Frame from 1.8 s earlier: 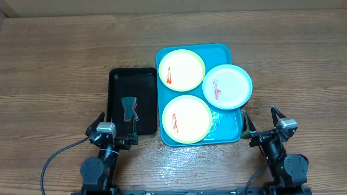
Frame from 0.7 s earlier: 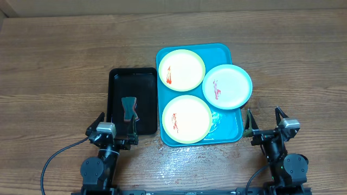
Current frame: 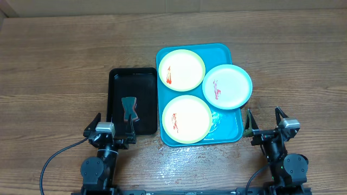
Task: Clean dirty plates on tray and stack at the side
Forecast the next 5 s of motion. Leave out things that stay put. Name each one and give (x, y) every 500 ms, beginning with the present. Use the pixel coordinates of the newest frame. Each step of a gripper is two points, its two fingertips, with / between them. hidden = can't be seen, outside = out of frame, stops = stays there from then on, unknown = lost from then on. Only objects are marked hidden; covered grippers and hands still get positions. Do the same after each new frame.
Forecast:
robot's left gripper: (100, 114)/(129, 115) (100, 113)/(129, 114) (95, 107)/(126, 109) (108, 90)/(137, 90) (118, 98)/(144, 95) (109, 107)/(136, 102) (104, 105)/(132, 100) (109, 108)/(128, 101) (125, 116)/(130, 114) (129, 115)/(129, 115) (122, 106)/(123, 106)
robot's right gripper: (248, 111)/(276, 108) (247, 111)/(274, 107) (246, 108)/(275, 100) (234, 80)/(260, 76) (207, 104)/(228, 102) (207, 118)/(216, 117) (210, 117)/(210, 117) (212, 111)/(212, 111) stops

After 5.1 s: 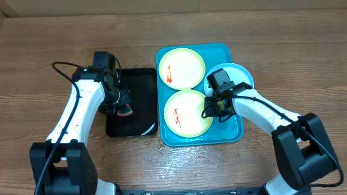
green and orange sponge: (124, 105) (139, 100) (182, 98) (173, 108) (190, 108) (178, 113) (172, 107) (180, 107) (186, 110) (178, 104) (177, 101)
robot's left gripper: (122, 106)/(122, 106) (138, 101)/(139, 101) (182, 102)/(182, 102) (169, 110)/(169, 110) (189, 112)/(189, 112) (172, 121)/(172, 121) (164, 106)/(164, 106) (180, 105)/(181, 105) (179, 118)/(179, 118) (164, 108)/(164, 108) (176, 106)/(176, 106)

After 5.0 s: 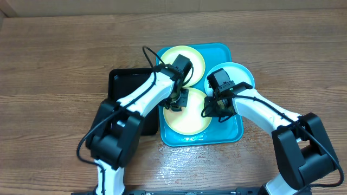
yellow plate: (188, 111) (188, 111) (189, 112) (189, 112) (190, 112) (192, 113) (190, 107) (163, 96) (145, 89) (144, 85) (142, 82)
green and orange sponge: (177, 101) (169, 95) (161, 88) (153, 82) (130, 98) (131, 104) stops
robot's left gripper: (176, 106)/(176, 106) (186, 120)/(186, 120) (166, 113)/(166, 114) (148, 83)/(148, 83) (127, 100)/(127, 100) (122, 111)/(138, 106) (107, 85)/(135, 76) (97, 80)/(128, 70) (93, 88)/(124, 78) stops
robot's right gripper: (212, 112)/(212, 112) (213, 112)/(213, 112) (213, 112)/(213, 112) (214, 112)/(214, 112) (214, 112)/(214, 112) (216, 112)/(216, 112) (214, 101)/(214, 101) (172, 79)/(172, 79) (166, 82)/(166, 82) (168, 79)/(168, 79) (169, 79)/(169, 79)

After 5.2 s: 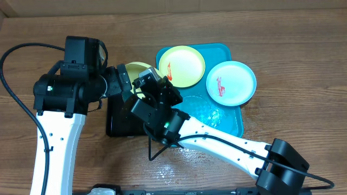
yellow plate: (143, 83) (214, 66) (286, 49) (286, 92) (276, 94) (275, 95) (275, 95) (275, 95) (277, 95) stops
light blue plate: (231, 83) (231, 83) (231, 83) (231, 83) (231, 83) (231, 83) (230, 84) (223, 86) (210, 98) (200, 109) (200, 109)
robot's left gripper: (94, 88)/(125, 78) (94, 88)/(125, 78) (94, 88)/(125, 78) (94, 88)/(125, 78) (94, 88)/(125, 78) (94, 88)/(125, 78) (94, 88)/(125, 78) (94, 88)/(125, 78) (96, 88)/(127, 78) (110, 101)/(133, 93) (125, 109)/(134, 107)
robot's right gripper: (168, 79)/(168, 79) (177, 76)/(177, 76) (301, 64)/(302, 64) (297, 111)/(297, 112) (269, 73)/(282, 78) (254, 84)/(260, 85) (256, 85)/(256, 85) (252, 88)/(252, 88) (223, 107)/(224, 107) (225, 91)/(233, 92) (226, 95)/(235, 96)

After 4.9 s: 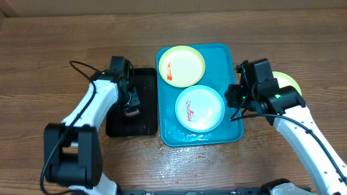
green and orange sponge: (131, 103) (132, 104) (132, 105) (133, 108) (127, 89) (135, 85) (170, 84) (183, 102) (187, 105) (192, 106) (182, 113)
black tray: (132, 102) (132, 102) (132, 102) (132, 105) (131, 109) stops
robot's left gripper: (124, 109)/(134, 106) (129, 110)/(133, 109) (122, 106)/(134, 102) (127, 106)/(128, 106) (122, 85)/(123, 85) (127, 80)/(127, 80) (179, 80)/(179, 80) (186, 100)/(186, 100) (183, 97)/(183, 97) (198, 109)/(198, 109) (178, 110)/(179, 110)
robot's right gripper: (226, 95)/(235, 96) (228, 95)/(237, 95) (230, 95)/(239, 95) (234, 99)/(244, 100) (224, 102)/(234, 102) (219, 108)/(220, 108) (219, 108)/(220, 108) (219, 108)/(220, 108) (219, 109)/(220, 109) stops

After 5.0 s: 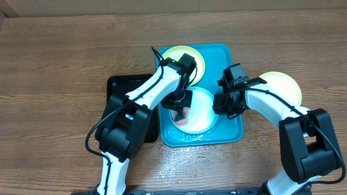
green and orange sponge: (182, 113) (178, 101) (196, 110) (192, 115) (181, 112) (180, 106) (193, 118) (195, 120) (153, 100) (135, 107) (136, 115)
robot's left gripper: (178, 110)/(179, 110) (177, 96)/(177, 96) (200, 107)/(200, 107) (193, 113)/(193, 113) (174, 108)/(174, 108) (181, 101)/(181, 101) (195, 118)/(195, 118) (197, 120)/(197, 120) (154, 81)/(154, 81) (132, 107)/(132, 107) (124, 104)/(137, 101)

